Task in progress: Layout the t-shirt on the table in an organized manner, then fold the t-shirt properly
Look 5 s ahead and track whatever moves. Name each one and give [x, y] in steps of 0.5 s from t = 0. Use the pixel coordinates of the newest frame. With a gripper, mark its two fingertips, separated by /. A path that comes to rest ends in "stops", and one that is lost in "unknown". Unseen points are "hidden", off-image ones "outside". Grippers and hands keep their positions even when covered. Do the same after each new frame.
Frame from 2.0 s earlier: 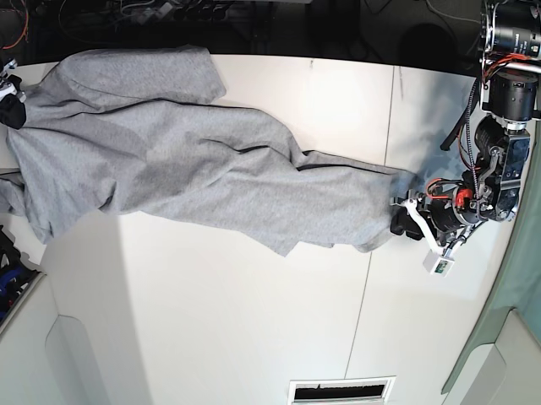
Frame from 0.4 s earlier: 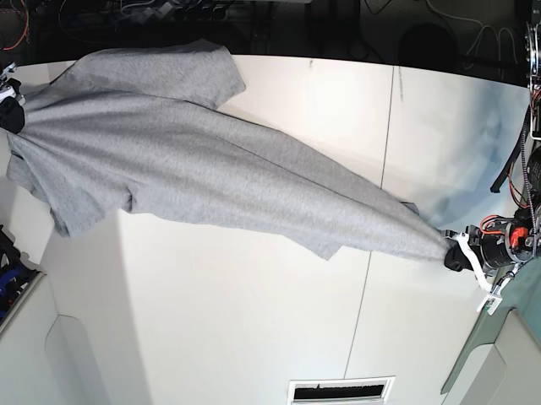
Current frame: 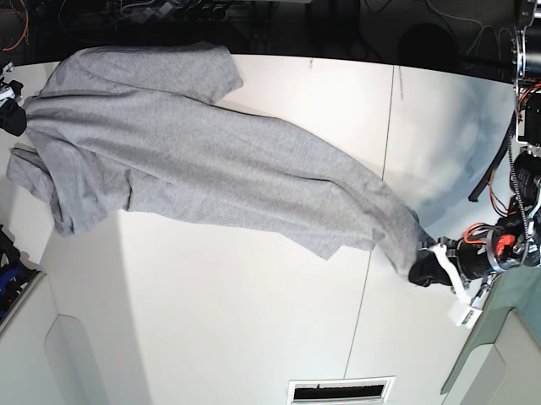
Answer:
grey t-shirt: [178, 152] [172, 150] [170, 149] [170, 149] [170, 149] [171, 150] [173, 152] [184, 150] [215, 143] [225, 139] [227, 138]
robot's left gripper: [409, 277]/[407, 277] [304, 278]/[303, 277] [297, 288]/[276, 276] [345, 274]/[323, 267] [323, 260]/[302, 253] [328, 254]/[307, 247] [299, 240]/[298, 239] [376, 268]/[375, 268] [446, 186]/[445, 186] [446, 186]/[429, 178] [394, 256]/[370, 243]
robot's right gripper: [21, 137]/[14, 133] [21, 139]/[14, 135] [20, 140]/[14, 137] [23, 140]/[17, 136] [23, 140]/[17, 136] [23, 140]/[17, 136] [23, 140]/[17, 136] [23, 141]/[16, 137] [19, 149]/[13, 146] [46, 163]/[39, 160] [101, 163]/[92, 162]

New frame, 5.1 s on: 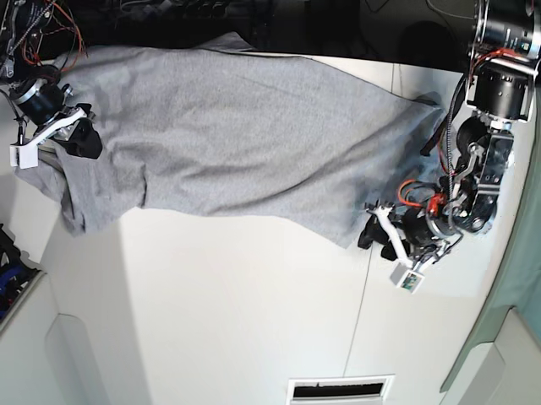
grey t-shirt: [227, 138] [227, 138] [235, 146] [245, 158] [253, 167] [260, 177] [265, 181] [257, 176] [257, 177] [254, 177] [253, 176]
robot's left gripper: [378, 257]/[354, 245] [359, 245]/[337, 237] [320, 234]/[318, 234] [335, 322]/[333, 322] [336, 343]/[334, 342] [359, 352]/[357, 351] [365, 386]/[362, 385] [348, 350]/[330, 344] [340, 242]/[323, 234] [381, 209]/[364, 205] [395, 195]/[377, 190]
robot's right gripper: [101, 162]/[91, 160] [100, 159]/[90, 158] [100, 159]/[90, 158] [101, 157]/[90, 156] [108, 143]/[108, 143] [118, 116]/[118, 116] [117, 100]/[117, 100] [82, 178]/[70, 177] [105, 197]/[86, 192] [109, 193]/[109, 193] [47, 256]/[47, 256]

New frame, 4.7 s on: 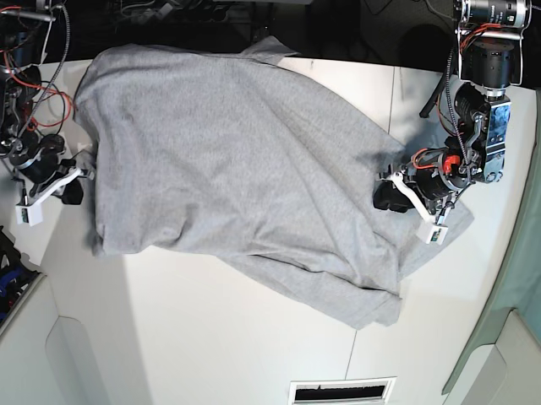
grey t-shirt: [253, 177] [253, 175] [267, 173] [276, 175] [276, 175] [270, 171] [263, 167] stops
robot's left gripper: [384, 199]/[367, 194] [395, 194]/[377, 189] [420, 194]/[402, 189] [426, 192]/[408, 187] [415, 212]/[414, 212] [359, 229]/[358, 229] [323, 231]/[323, 230] [331, 225]/[330, 225] [330, 223]/[329, 223] [349, 218]/[349, 218] [351, 217]/[351, 217]
robot's right gripper: [86, 205]/[85, 205] [45, 281]/[29, 279] [76, 275]/[56, 270] [212, 234]/[197, 241] [204, 205]/[204, 205] [208, 154]/[208, 154] [233, 182]/[233, 182] [242, 250]/[222, 257] [238, 241]/[238, 241] [193, 297]/[193, 297] [245, 248]/[222, 256]

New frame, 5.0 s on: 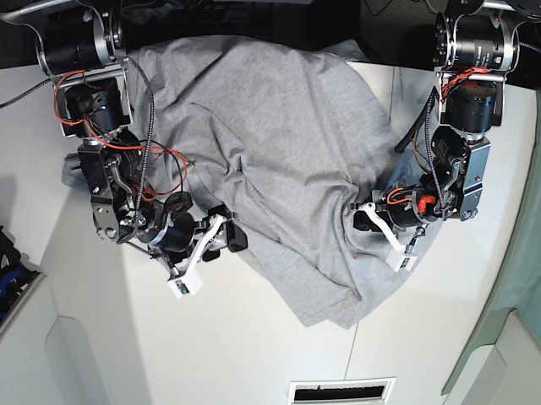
grey t-shirt: [265, 165] [263, 175] [262, 186] [275, 179] [283, 175] [283, 175] [283, 175] [282, 175] [279, 174] [274, 174] [274, 174]
robot's left gripper: [351, 217]/[351, 217] [351, 218]/[351, 218] [360, 211]/[359, 211] [380, 213]/[380, 213] [402, 222]/[393, 220] [353, 219]/[345, 215] [353, 187]/[345, 183] [352, 186]/[343, 182] [355, 161]/[347, 157] stops
robot's right gripper: [245, 248]/[222, 256] [234, 233]/[233, 234] [199, 321]/[198, 322] [172, 302]/[141, 310] [182, 241]/[152, 246] [119, 229]/[90, 229] [85, 179]/[58, 178] [87, 161]/[85, 161] [50, 208]/[49, 208] [37, 245]/[19, 243] [172, 264]/[148, 272]

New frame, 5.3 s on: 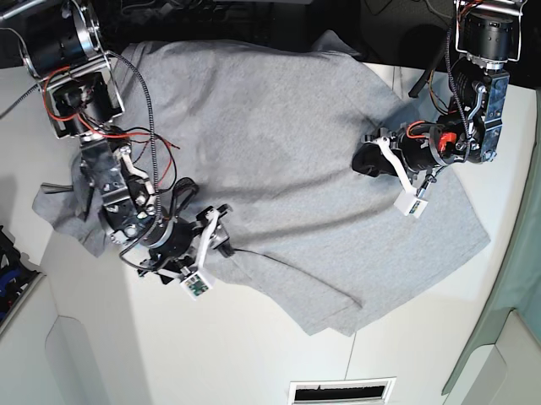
grey t-shirt: [274, 174] [271, 175] [257, 181] [259, 179] [259, 179] [259, 179] [258, 179] [262, 178] [263, 174] [254, 168] [247, 162]
robot's left gripper: [354, 158]/[346, 154] [354, 147]/[345, 143] [354, 144]/[345, 140] [370, 160]/[362, 154] [373, 261]/[364, 257] [321, 291]/[301, 281] [309, 301]/[288, 290] [370, 263]/[361, 258] [376, 204]/[374, 203] [336, 164]/[333, 160] [374, 273]/[352, 264]
robot's right gripper: [230, 255]/[205, 273] [209, 294]/[208, 294] [169, 351]/[136, 368] [155, 282]/[155, 282] [195, 191]/[195, 191] [195, 168]/[195, 168] [195, 161]/[195, 161] [182, 140]/[182, 140] [176, 136]/[176, 136] stops

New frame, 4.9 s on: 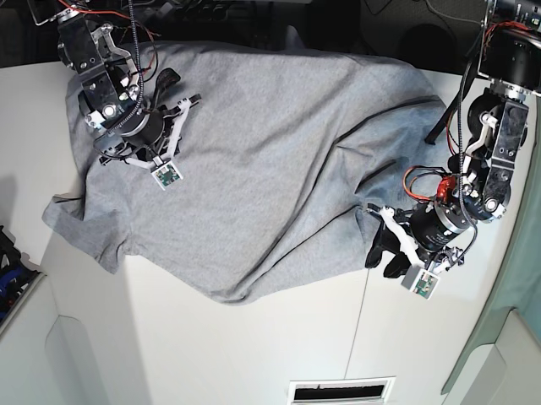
grey t-shirt: [247, 162] [247, 162] [247, 162] [251, 170] [253, 172] [256, 173] [255, 174] [252, 175] [248, 175] [253, 178] [264, 181]
robot's left gripper: [376, 274]/[356, 263] [354, 233]/[333, 227] [346, 248]/[344, 247] [369, 335]/[344, 327] [430, 264]/[422, 261] [430, 188]/[429, 188] [463, 167]/[463, 166] [444, 216]/[443, 216] [367, 223]/[366, 223] [360, 234]/[359, 234] [394, 238]/[393, 238]
robot's right gripper: [176, 137]/[176, 137] [176, 137]/[176, 137] [176, 137]/[176, 137] [176, 137]/[176, 137] [166, 152]/[166, 152] [159, 187]/[159, 187] [140, 177]/[140, 177] [86, 206]/[86, 206] [66, 156]/[66, 156] [76, 121]/[76, 121] [101, 182]/[101, 182]

